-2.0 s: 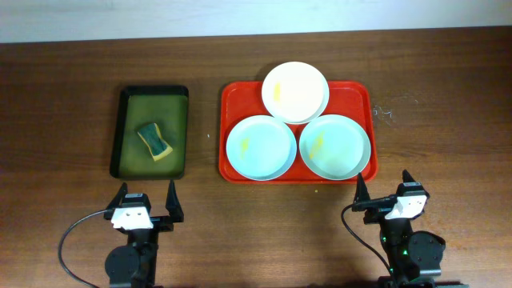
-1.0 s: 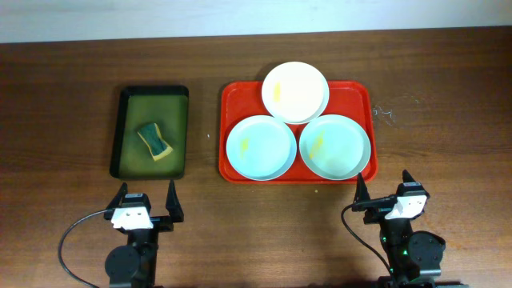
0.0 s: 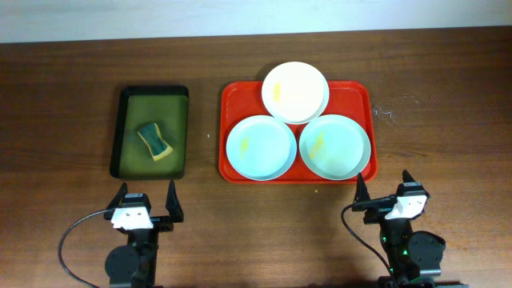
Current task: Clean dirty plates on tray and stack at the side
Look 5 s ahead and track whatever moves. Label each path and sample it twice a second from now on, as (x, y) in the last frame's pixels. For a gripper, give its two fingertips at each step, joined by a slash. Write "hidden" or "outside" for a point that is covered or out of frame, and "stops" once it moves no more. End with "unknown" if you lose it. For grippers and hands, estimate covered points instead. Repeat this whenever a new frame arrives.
green and yellow sponge: (154, 142) (154, 142) (154, 142) (154, 142) (154, 142) (154, 142) (156, 139) (154, 142) (155, 142) (143, 118) (149, 109)
robot's left gripper: (127, 184)/(170, 181) (142, 169)/(188, 181) (128, 157)/(181, 175) (117, 126)/(165, 123) (115, 126)/(149, 102) (141, 140)/(167, 120) (152, 134)/(153, 134) (149, 148)/(166, 138) (140, 145)/(163, 133) (137, 110)/(137, 110) (146, 131)/(146, 131)

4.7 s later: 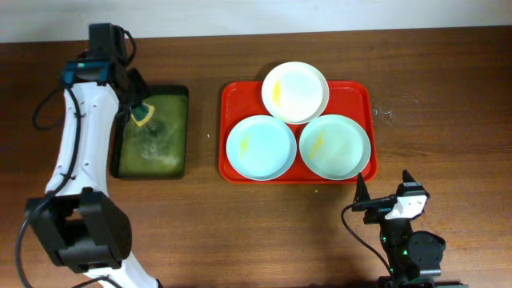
green and yellow sponge: (138, 108) (156, 110) (187, 117) (231, 131) (258, 140) stops
robot's left gripper: (131, 101)/(131, 101) (132, 91)/(132, 91) (236, 120)/(236, 120) (256, 133)/(267, 133) (175, 92)/(218, 81) (145, 124)/(185, 109) stops
robot's right gripper: (360, 174)/(402, 171) (360, 174)/(402, 171) (360, 174)/(402, 171) (360, 174)/(402, 171) (360, 174)/(402, 171) (364, 164)/(411, 155) (391, 115)/(456, 99) (298, 85)/(327, 82) (291, 130)/(304, 128) (285, 130)/(298, 126) (288, 141)/(300, 136)

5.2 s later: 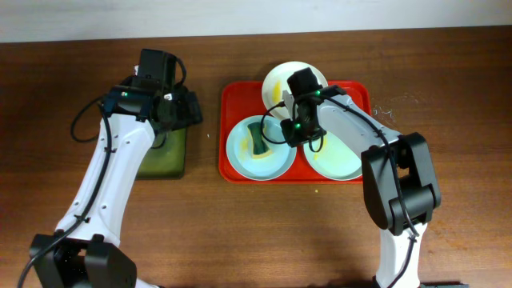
green and yellow sponge: (258, 140) (258, 140) (258, 140) (257, 141) (241, 146) (251, 147) (237, 140) (201, 132) (137, 139) (124, 146) (125, 147)
light blue plate: (261, 148) (261, 148) (261, 148) (261, 148) (259, 148) (258, 147) (257, 148) (261, 143) (275, 104) (274, 112) (315, 118)
robot's left gripper: (152, 124)/(192, 112) (216, 123)/(237, 118) (245, 136)/(261, 133) (253, 139)/(263, 137) (237, 144)/(237, 144) (248, 135)/(248, 135) (230, 150)/(230, 150) (196, 121)/(196, 121) (109, 139)/(109, 139) (110, 139)/(110, 139) (115, 144)/(115, 144)
robot's right gripper: (291, 143)/(300, 139) (295, 141)/(295, 141) (294, 141)/(295, 140) (293, 141)/(295, 140) (292, 141)/(294, 140) (291, 140)/(292, 139) (291, 140)/(292, 140) (293, 137)/(293, 137) (300, 82)/(300, 82) (290, 71)/(290, 70) (314, 81)/(314, 81)

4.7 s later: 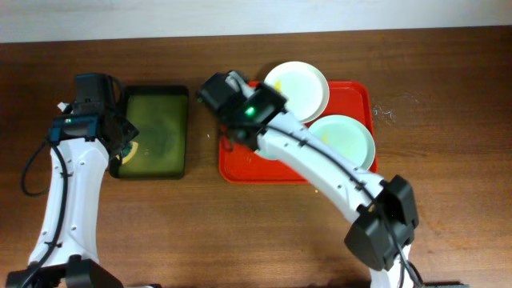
green and yellow sponge: (125, 147) (126, 148) (126, 148) (126, 148) (126, 148) (127, 149) (131, 145) (160, 118) (164, 132) (219, 105) (252, 122)
light blue plate: (270, 128) (344, 112) (418, 96) (410, 100) stops
white plate: (295, 92) (295, 92) (295, 92) (295, 92) (295, 92) (285, 105) (259, 131) (259, 131) (259, 131) (255, 127) (255, 127)
robot's left gripper: (113, 143)/(113, 143) (115, 144)/(115, 144) (115, 144)/(115, 144) (115, 143)/(115, 143) (115, 143)/(115, 143) (116, 144)/(116, 144) (120, 140)/(120, 140) (152, 110)/(152, 110) (159, 127)/(159, 127) (216, 101)/(216, 101) (244, 119)/(244, 119)
robot's right gripper: (278, 97)/(278, 97) (388, 67)/(388, 67) (449, 105)/(449, 105) (411, 63)/(426, 72) (308, 89)/(326, 80) (314, 97)/(314, 97) (288, 118)/(291, 117) (289, 122)/(289, 122) stops

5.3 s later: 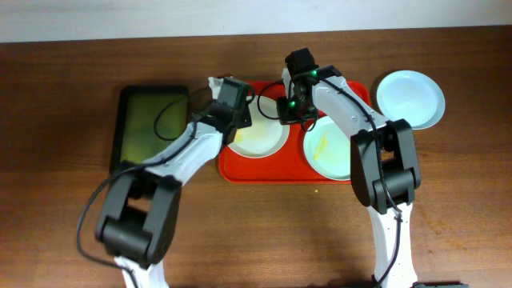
green and yellow sponge: (239, 127) (243, 135) (250, 111) (230, 122) (251, 134) (201, 136) (150, 138) (130, 139) stops
white plate: (255, 127) (255, 127) (255, 127) (254, 127) (254, 127) (261, 112) (269, 96) (275, 85) (298, 77) (375, 91) (411, 98)
robot's left gripper: (234, 110)/(234, 110) (236, 128)/(236, 128) (247, 105)/(247, 105) (224, 122)/(224, 122) (251, 132)/(251, 132) (197, 115)/(197, 115) (121, 133)/(121, 133) stops
robot's right gripper: (286, 121)/(286, 121) (286, 121)/(286, 121) (286, 121)/(286, 121) (285, 122)/(285, 121) (284, 120)/(285, 120) (281, 122)/(281, 122) (298, 81)/(298, 81) (281, 60)/(281, 60) (310, 70)/(311, 70) (442, 95)/(443, 96) (417, 92)/(444, 114)

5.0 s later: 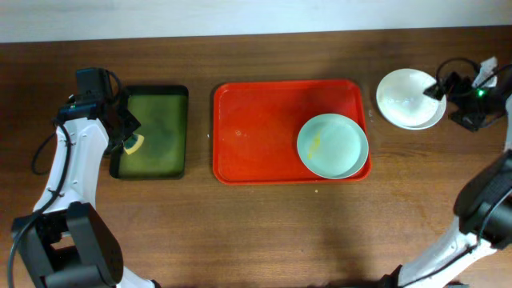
green and yellow sponge: (130, 139) (130, 139) (130, 139) (130, 139) (130, 139) (140, 135) (169, 127) (201, 117) (252, 126) (252, 137) (258, 146)
pale green plate: (333, 146) (333, 146) (333, 146) (313, 137) (297, 130) (290, 130) (279, 133) (267, 137) (262, 140) stops
robot's left gripper: (122, 134)/(122, 134) (122, 134)/(122, 134) (122, 134)/(122, 134) (122, 134)/(122, 134) (122, 134)/(122, 134) (130, 132)/(130, 132) (163, 133)/(163, 133) (166, 105)/(166, 105) (264, 121)/(264, 121) (235, 129)/(235, 129) (255, 143)/(255, 143)
robot's right gripper: (417, 92)/(444, 114) (355, 136)/(392, 151) (350, 154)/(375, 164) (321, 141)/(336, 145) (318, 125)/(331, 123) (322, 130)/(322, 130) (320, 131)/(321, 131) (298, 136)/(298, 136) (294, 139)/(294, 139) stops

